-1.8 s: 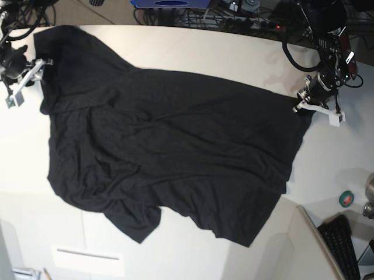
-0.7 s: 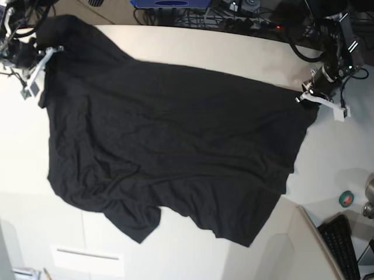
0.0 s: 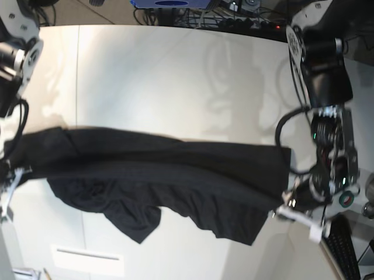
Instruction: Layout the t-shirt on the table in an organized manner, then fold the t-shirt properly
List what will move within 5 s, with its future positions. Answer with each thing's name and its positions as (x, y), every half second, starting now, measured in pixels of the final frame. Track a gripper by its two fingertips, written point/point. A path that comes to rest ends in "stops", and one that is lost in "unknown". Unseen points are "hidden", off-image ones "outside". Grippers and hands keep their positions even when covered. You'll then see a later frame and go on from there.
black t-shirt: (158, 177) (141, 236) (133, 223) (136, 176) (141, 155) (146, 142) (145, 157) (143, 171) (143, 174) (143, 176) (143, 178)
robot's left gripper: (281, 216)/(280, 217) outside outside (283, 145)/(283, 145) (283, 115)/(283, 115) (301, 98)/(301, 98) (304, 125)/(303, 125) (299, 143)/(298, 144) (297, 160)/(297, 161) (280, 171)/(280, 172) (293, 177)/(274, 185)
robot's right gripper: (14, 185)/(13, 186) outside outside (26, 102)/(26, 102) (23, 75)/(22, 75) (16, 70)/(16, 70) (9, 95)/(8, 95) (22, 133)/(21, 133) (39, 149)/(38, 149) (44, 158)/(43, 158) (37, 162)/(24, 161)

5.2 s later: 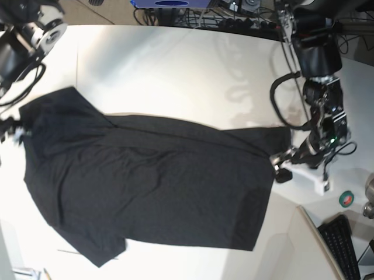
black t-shirt: (143, 178) (143, 177) (143, 177) (143, 178) (144, 180) (144, 180) (145, 180) (144, 176) (146, 153) (164, 121) (164, 115)
robot's left gripper: (307, 169)/(276, 181) (334, 113)/(311, 131) (334, 111)/(312, 129) (319, 112)/(300, 125) (299, 125)/(282, 141) (277, 138)/(263, 149) (276, 138)/(275, 138) (288, 153)/(286, 154) (292, 109)/(291, 109) (316, 77)/(314, 77) (318, 73)/(317, 73)
robot's right gripper: (19, 146)/(5, 144) (33, 116)/(21, 113) (22, 144)/(21, 144) (41, 204)/(32, 203) (25, 123)/(7, 115) (35, 124)/(25, 110) (29, 131)/(24, 118) (4, 116)/(3, 116) (20, 89)/(19, 88) (26, 60)/(26, 59) (26, 52)/(26, 51)

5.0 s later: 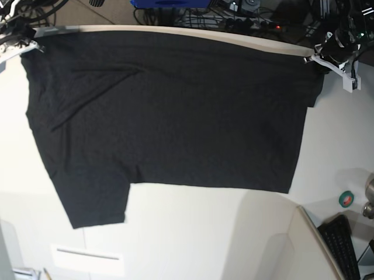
robot's left gripper: (318, 73)/(317, 73) (342, 66)/(317, 75) (354, 90)/(354, 90) (355, 86)/(354, 86) (354, 86)/(354, 86) (354, 87)/(354, 87) (354, 87)/(354, 87) (355, 86)/(354, 86) (355, 86)/(354, 86) (357, 122)/(340, 135) (305, 145)/(284, 153)
robot's right gripper: (26, 52)/(26, 51) (18, 54)/(7, 46) (24, 158)/(11, 151) (47, 157)/(34, 151) (37, 152)/(37, 152) (52, 126)/(52, 126) (56, 168)/(39, 159) (55, 163)/(41, 152) (60, 162)/(54, 158) (52, 163)/(52, 163) (52, 166)/(52, 166)

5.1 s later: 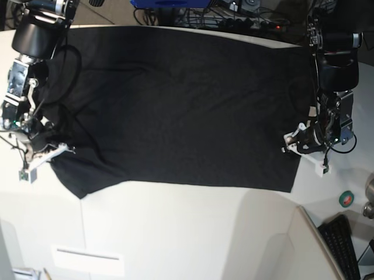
black t-shirt: (168, 109) (167, 103) (165, 97) (165, 96) (165, 96) (165, 96) (165, 98) (171, 106) (171, 110) (171, 110) (170, 104)
robot's left gripper: (303, 146)/(285, 152) (306, 147)/(305, 147) (311, 107)/(311, 107) (333, 115)/(307, 122) (319, 136)/(298, 142) (312, 137)/(290, 143) (304, 142)/(303, 142) (291, 189)/(290, 189) (288, 196)/(287, 196) (305, 190)/(304, 190) (314, 172)/(313, 172)
robot's right gripper: (52, 164)/(52, 164) (53, 164)/(52, 163) (53, 163)/(53, 162) (53, 164)/(52, 164) (52, 164)/(52, 164) (52, 165)/(52, 164) (50, 174)/(50, 174) (38, 190)/(37, 190) (38, 189)/(37, 189) (38, 187)/(38, 187) (37, 167)/(37, 167)

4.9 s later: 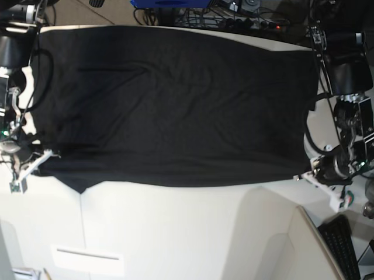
black t-shirt: (171, 107) (167, 90) (165, 84) (165, 80) (164, 76) (164, 75) (164, 74) (164, 73) (161, 81) (155, 101) (153, 108)
robot's left gripper: (307, 179)/(306, 179) (314, 145)/(313, 145) (323, 122)/(322, 122) (323, 100)/(321, 100) (331, 91)/(329, 91) (329, 84)/(328, 84) (328, 78)/(327, 78) (350, 88)/(329, 90) (292, 87)/(292, 87) (281, 123)/(280, 123) (331, 121)/(311, 131)
robot's right gripper: (37, 176)/(37, 176) (39, 141)/(38, 141) (33, 116)/(33, 116) (42, 90)/(42, 90) (42, 90)/(41, 90) (42, 80)/(42, 80) (41, 75)/(40, 75) (40, 95)/(27, 95) (48, 97)/(48, 97) (35, 117)/(34, 117) (38, 128)/(38, 128)

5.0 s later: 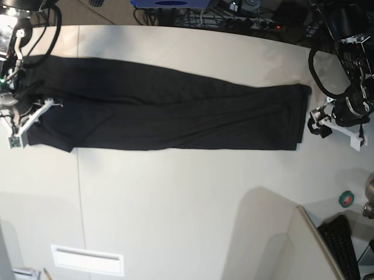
black t-shirt: (153, 108) (153, 108) (157, 107) (166, 106) (162, 105) (154, 104) (147, 104) stops
robot's left gripper: (331, 121)/(311, 131) (310, 108)/(288, 116) (301, 117)/(300, 118) (310, 121)/(309, 121) (232, 123)/(230, 123) (186, 116)/(184, 115) (187, 110)/(185, 109) (182, 120)/(148, 110) (215, 129)/(215, 129) (213, 110)/(213, 110) (147, 146)/(147, 146)
robot's right gripper: (38, 128)/(38, 128) (39, 125)/(39, 125) (40, 116)/(40, 116) (39, 116)/(39, 116) (38, 120)/(37, 120) (37, 120)/(37, 120) (37, 120)/(37, 120) (42, 118)/(42, 118) (42, 114)/(42, 114) stops

